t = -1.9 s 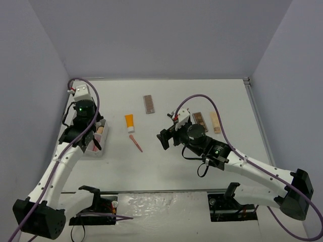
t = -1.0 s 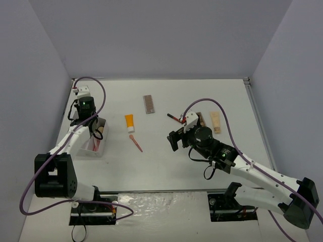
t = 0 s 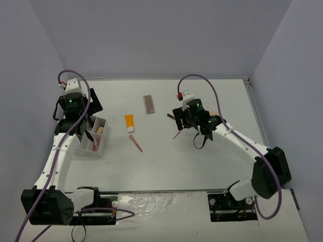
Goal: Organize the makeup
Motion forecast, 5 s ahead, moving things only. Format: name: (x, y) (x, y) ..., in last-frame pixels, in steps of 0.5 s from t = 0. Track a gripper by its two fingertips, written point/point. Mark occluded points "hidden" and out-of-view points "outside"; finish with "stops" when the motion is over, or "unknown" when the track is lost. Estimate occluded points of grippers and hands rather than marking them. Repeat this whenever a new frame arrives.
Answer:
red lip gloss with black cap: (175, 119) (175, 119) (175, 119) (166, 121) (144, 128) (135, 133) hidden (119, 126) hidden hidden hidden
robot's left gripper: (80, 109)/(97, 103) (91, 131)/(108, 127) (94, 131)/(111, 127) (95, 131)/(112, 127) (116, 128)/(130, 125) (122, 124)/(135, 121) (134, 124)/(135, 123) (128, 122)/(129, 122) (94, 113)/(95, 113) (86, 111)/(87, 111) (84, 117)/(88, 116)
robot's right gripper: (177, 122)/(187, 118) (176, 123)/(181, 120) (175, 119)/(179, 116) (174, 121)/(175, 121) (149, 131)/(150, 131) (132, 135)/(132, 135) (132, 131)/(132, 130) (129, 135)/(143, 123) (158, 132)/(175, 124) (169, 133)/(187, 127) (174, 133)/(192, 129)

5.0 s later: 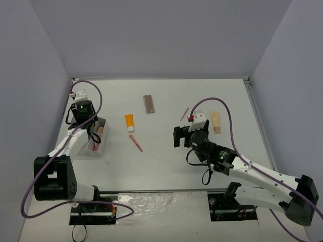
pink makeup brush: (136, 143) (136, 143) (136, 143) (136, 143) (134, 144) (121, 136) hidden hidden (86, 139) hidden hidden
robot's left gripper: (83, 117)/(89, 115) (92, 111)/(106, 106) (119, 139)/(134, 133) (127, 142)/(137, 138) (132, 143)/(133, 142) (118, 130)/(119, 129) (80, 124)/(81, 124) (76, 128)/(81, 127) (74, 125)/(88, 120) (92, 124)/(110, 121) (95, 128)/(112, 126)
robot's right gripper: (174, 134)/(192, 129) (173, 139)/(190, 134) (176, 138)/(194, 133) (180, 142)/(197, 137) (181, 141)/(199, 136) (182, 141)/(199, 136) (181, 142)/(199, 137) (181, 142)/(198, 137) (180, 139)/(198, 136) (174, 129)/(187, 130) (175, 132)/(180, 133)

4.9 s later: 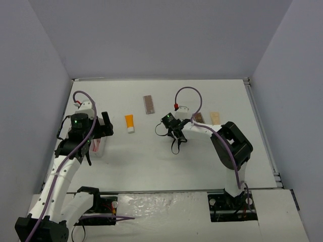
robot's left gripper: (94, 128)/(112, 125) (99, 128)/(116, 126) (125, 126)/(139, 124) (143, 133)/(154, 131) (156, 133)/(156, 133) (125, 126)/(125, 126) (82, 127)/(82, 127) (77, 130)/(85, 128) (80, 125)/(98, 120) (90, 128)/(108, 124) (91, 127)/(109, 123)
robot's right gripper: (174, 132)/(180, 133) (178, 134)/(178, 134) (154, 138)/(154, 138) (150, 138)/(150, 138) (150, 140)/(155, 137) (152, 142)/(169, 133) (160, 141)/(177, 133) (171, 135)/(188, 130) (176, 115)/(193, 116) (181, 115)/(189, 116) (183, 117)/(185, 118)

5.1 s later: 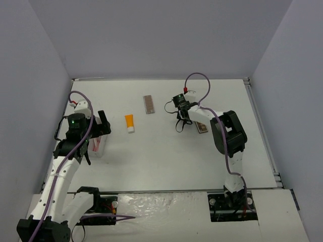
thin pink brush: hidden hidden (144, 130) (135, 132) (136, 131) hidden hidden hidden hidden hidden hidden
robot's left gripper: (92, 127)/(109, 124) (96, 127)/(113, 124) (121, 128)/(135, 126) (132, 131)/(142, 129) (139, 129)/(139, 129) (120, 129)/(120, 129) (78, 128)/(78, 128) (75, 132)/(79, 130) (76, 134)/(90, 126) (88, 130)/(104, 124) (91, 130)/(107, 124)
robot's right gripper: (182, 117)/(185, 117) (182, 119)/(182, 119) (148, 136)/(148, 136) (138, 140)/(138, 140) (138, 139)/(139, 139) (142, 143)/(156, 133) (168, 136)/(185, 130) (175, 135)/(193, 130) (191, 120)/(209, 120) (194, 122)/(210, 122) (192, 128)/(206, 128)

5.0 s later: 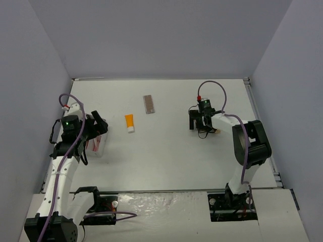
brown eyeshadow palette: (200, 123) hidden (147, 130) (144, 132) (146, 132) (133, 125) (119, 118) (88, 106) hidden hidden hidden
robot's left gripper: (91, 130)/(107, 124) (101, 130)/(116, 125) (125, 128)/(139, 125) (133, 129)/(145, 127) (141, 128)/(143, 128) (142, 128)/(143, 128) (120, 116)/(121, 116) (80, 101)/(81, 101) (73, 109)/(75, 109) (71, 111)/(76, 111) (66, 106)/(82, 102)
robot's right gripper: (192, 128)/(206, 128) (189, 131)/(196, 131) (152, 140)/(158, 136) (144, 144)/(150, 139) (145, 144)/(151, 138) (144, 146)/(156, 135) (163, 137)/(179, 126) (170, 138)/(185, 129) (169, 140)/(184, 130) (169, 140)/(184, 130) (165, 135)/(181, 127)

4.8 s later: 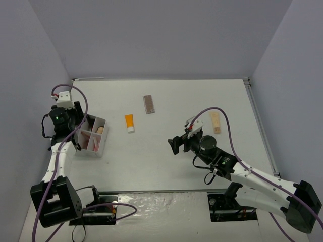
pinkish-taupe eyeshadow palette: (148, 104) (148, 104) (148, 104) (148, 104) (149, 104) (154, 112) (150, 127) (138, 133) (140, 133) hidden hidden
robot's left gripper: (69, 113)/(78, 111) (78, 110)/(97, 106) (90, 129)/(107, 125) (92, 129)/(109, 125) (92, 129)/(109, 125) (96, 129)/(112, 124) (119, 129)/(132, 125) (123, 131)/(135, 127) (134, 126)/(136, 126) (132, 126)/(132, 126) (101, 111)/(103, 111)
robot's right gripper: (168, 140)/(183, 130) (156, 123)/(172, 117) (146, 114)/(160, 110) (145, 113)/(158, 109) (142, 109)/(155, 106) (151, 112)/(158, 111) (150, 140)/(157, 136) (139, 142)/(145, 137) (139, 144)/(146, 138) (139, 147)/(153, 135) (161, 137)/(177, 129)

